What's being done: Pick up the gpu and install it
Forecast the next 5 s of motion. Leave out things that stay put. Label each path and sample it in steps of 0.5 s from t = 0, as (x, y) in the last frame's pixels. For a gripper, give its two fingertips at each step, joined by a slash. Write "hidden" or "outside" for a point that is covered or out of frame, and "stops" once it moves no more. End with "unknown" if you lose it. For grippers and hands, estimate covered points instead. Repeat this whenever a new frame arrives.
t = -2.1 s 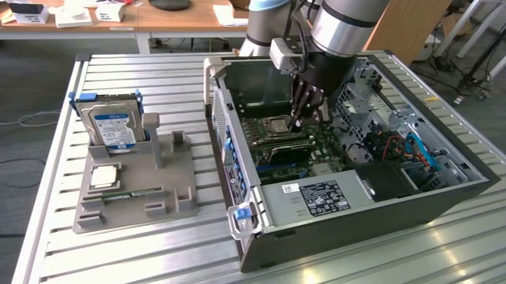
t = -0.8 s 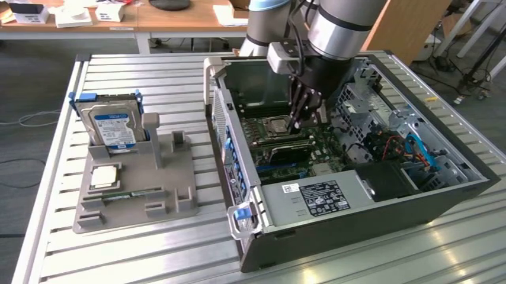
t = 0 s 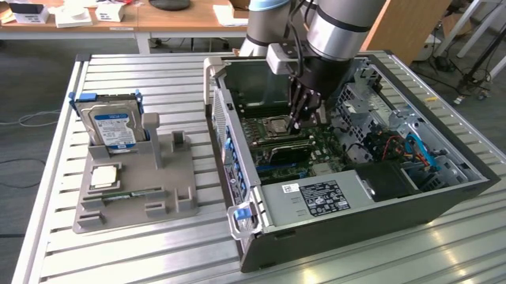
gripper: (291, 131)/(292, 131) (291, 133)/(291, 134) (290, 135)/(290, 135) (290, 135)/(290, 135) (289, 135)/(289, 135) (289, 135)/(289, 136) (288, 137)/(288, 137) stops

